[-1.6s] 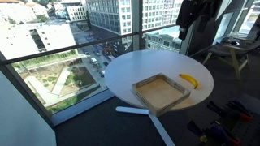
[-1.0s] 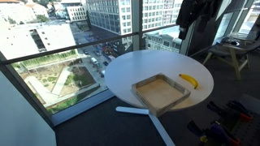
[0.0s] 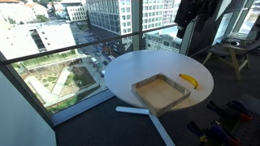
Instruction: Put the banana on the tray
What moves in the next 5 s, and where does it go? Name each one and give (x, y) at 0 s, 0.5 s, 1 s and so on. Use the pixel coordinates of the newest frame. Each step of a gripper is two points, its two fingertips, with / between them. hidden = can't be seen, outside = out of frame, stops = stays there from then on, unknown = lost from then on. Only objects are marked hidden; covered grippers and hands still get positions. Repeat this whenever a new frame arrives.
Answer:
gripper: (197, 32)/(180, 37) (192, 31)/(175, 33) (193, 32)/(176, 31) (199, 34)/(183, 32) (203, 34)/(186, 32) (208, 35)/(191, 34) (211, 36)/(194, 36) (211, 37)/(194, 37) (207, 39)/(192, 39) (203, 44)/(188, 44) (199, 50)/(185, 50)

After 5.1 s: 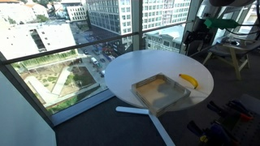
gripper: (199, 51)/(185, 51) (198, 56)/(185, 56) (198, 56)/(185, 56) (198, 56)/(185, 56) (197, 56)/(184, 56) (196, 56)/(183, 55) (196, 57)/(183, 57) (194, 60)/(182, 59) (192, 62)/(180, 62) (192, 66)/(181, 66) (195, 68)/(183, 68)

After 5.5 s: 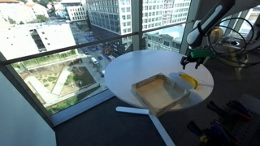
gripper: (196, 69)/(184, 69) (195, 68)/(184, 70) (194, 68)/(184, 70) (194, 69)/(184, 71) (196, 72)/(186, 73) (196, 73)/(186, 75) (196, 73)/(186, 75) (196, 73)/(186, 75) (196, 73)/(186, 75) (195, 74)/(185, 76) (196, 77)/(186, 78)

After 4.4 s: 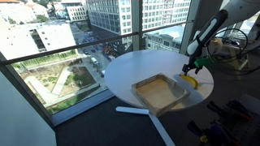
yellow banana: (190, 80) (190, 80) (190, 80) (190, 80) (190, 80) (191, 79) (191, 79) (191, 78) (192, 76) (193, 74) (193, 71)
gripper: (195, 74)/(185, 75) (196, 76)/(186, 78) (196, 78)/(186, 79) (197, 78)/(187, 80) (195, 79)/(188, 81) (194, 80)/(190, 81) (194, 80)/(190, 81) (195, 80)/(190, 81) (195, 77)/(191, 78) (196, 74)/(192, 75) (198, 73)/(193, 74)

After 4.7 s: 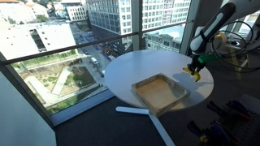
yellow banana: (193, 73) (194, 70) (195, 67) (195, 66) (192, 67) (188, 68) (183, 69) (179, 70) (176, 71) (174, 72) (172, 73)
gripper: (197, 74)/(193, 75) (198, 72)/(193, 73) (199, 68)/(194, 69) (199, 67)/(195, 68) (196, 67)/(192, 68) (192, 68)/(188, 69) (187, 69)/(183, 71) (183, 71)/(179, 72) (180, 71)/(176, 73) (178, 72)/(174, 73) (176, 72)/(172, 74)

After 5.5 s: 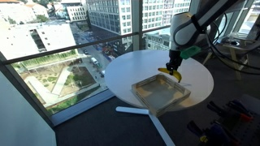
yellow banana: (171, 73) (171, 74) (171, 75) (171, 76) (171, 78) (170, 81) (170, 83) (169, 85) (169, 86) (169, 87) (170, 88)
gripper: (175, 72)/(171, 74) (174, 73)/(171, 75) (174, 74)/(171, 77) (175, 75)/(172, 78) (174, 77)/(171, 80) (173, 79)/(170, 82) (173, 82)/(170, 84) (173, 84)/(170, 86) (173, 84)/(170, 87) stops

